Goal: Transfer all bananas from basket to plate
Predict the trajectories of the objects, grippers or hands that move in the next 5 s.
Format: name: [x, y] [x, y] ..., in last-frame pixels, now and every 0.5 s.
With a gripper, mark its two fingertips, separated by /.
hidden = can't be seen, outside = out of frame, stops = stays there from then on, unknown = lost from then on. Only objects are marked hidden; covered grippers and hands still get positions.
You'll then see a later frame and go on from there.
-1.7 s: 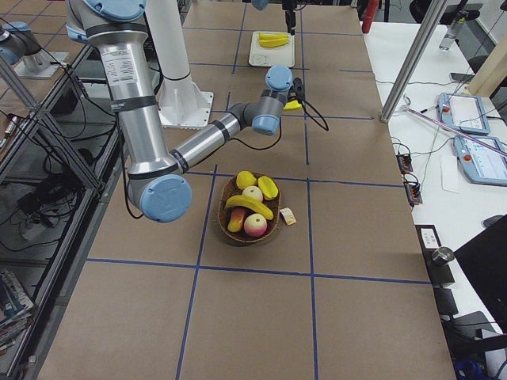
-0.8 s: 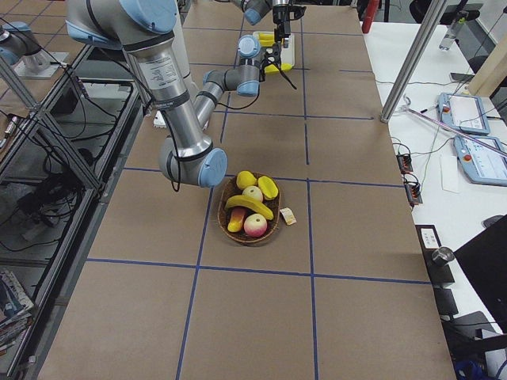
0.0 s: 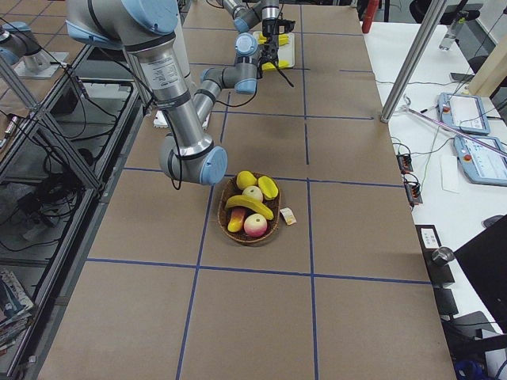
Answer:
yellow banana: [273, 65] [273, 65] [273, 65] [278, 63] [280, 56] [280, 46] [276, 47] [273, 49] stops
robot's left gripper: [267, 68]/[272, 65] [266, 72]/[271, 70] [268, 74]/[270, 73] [271, 73]/[273, 72] [285, 63]/[287, 64] [281, 53]/[284, 55] [278, 49]/[280, 51] [277, 44]/[281, 51] [276, 38]/[280, 46] [278, 39]/[284, 46] [277, 42]/[283, 49]
robot's right gripper: [259, 65]/[260, 73] [258, 65]/[260, 73] [258, 64]/[260, 73] [256, 57]/[260, 77] [257, 59]/[260, 79] [261, 67]/[263, 86] [264, 72]/[265, 91] [267, 82]/[268, 101] [263, 110]/[262, 130] [257, 143]/[257, 164] [253, 168]/[254, 187]

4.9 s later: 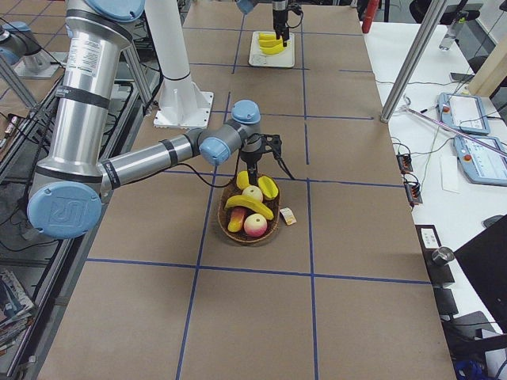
yellow banana: [250, 205] [250, 205] [250, 205] [250, 205] [248, 206] [260, 188] [275, 164] [285, 139] [281, 108] [278, 77] [274, 66]
robot's left gripper: [277, 42]/[283, 48] [277, 43]/[283, 49] [278, 43]/[284, 50] [278, 44]/[284, 50] [278, 44]/[284, 50] [277, 44]/[283, 51] [277, 45]/[283, 51] [279, 45]/[284, 51] [280, 51]/[286, 52] [279, 53]/[287, 50] [282, 54]/[292, 48]
robot's right gripper: [254, 165]/[254, 184] [244, 182]/[246, 199] [236, 191]/[239, 208] [236, 196]/[238, 212] [238, 200]/[240, 213] [246, 202]/[248, 211] [257, 175]/[260, 184] [279, 126]/[282, 136] [277, 85]/[279, 95] [266, 67]/[268, 77] [253, 60]/[255, 70]

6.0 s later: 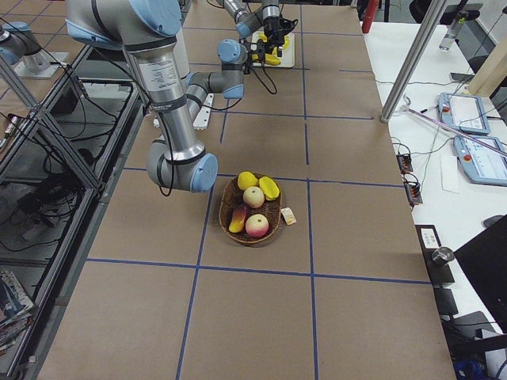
yellow banana: [265, 59] [265, 59] [265, 59] [266, 58] [274, 58] stops
robot's left gripper: [269, 66]/[278, 60] [263, 68]/[271, 62] [263, 67]/[266, 64] [263, 67]/[265, 64] [274, 68]/[277, 67] [281, 61]/[282, 62] [279, 53]/[281, 55] [279, 49]/[282, 53] [280, 38]/[283, 42] [288, 11]/[287, 19] outside
robot's right gripper: [250, 54]/[251, 64] [250, 54]/[252, 65] [250, 54]/[252, 64] [250, 47]/[252, 67] [253, 48]/[255, 69] [265, 69]/[265, 88] [267, 85]/[269, 102] [272, 93]/[275, 110] [283, 123]/[288, 140] [301, 169]/[312, 187] [308, 204]/[319, 228]

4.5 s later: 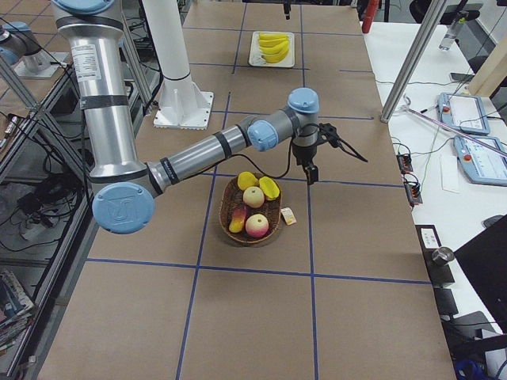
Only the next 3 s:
robot's left gripper: [288, 12]/[287, 20] outside outside/[273, 0] stops
robot's right gripper: [301, 168]/[311, 187] [308, 204]/[319, 227] [298, 223]/[306, 249] [292, 237]/[297, 265] [281, 250]/[283, 279] [277, 252]/[278, 281] [280, 248]/[281, 278]

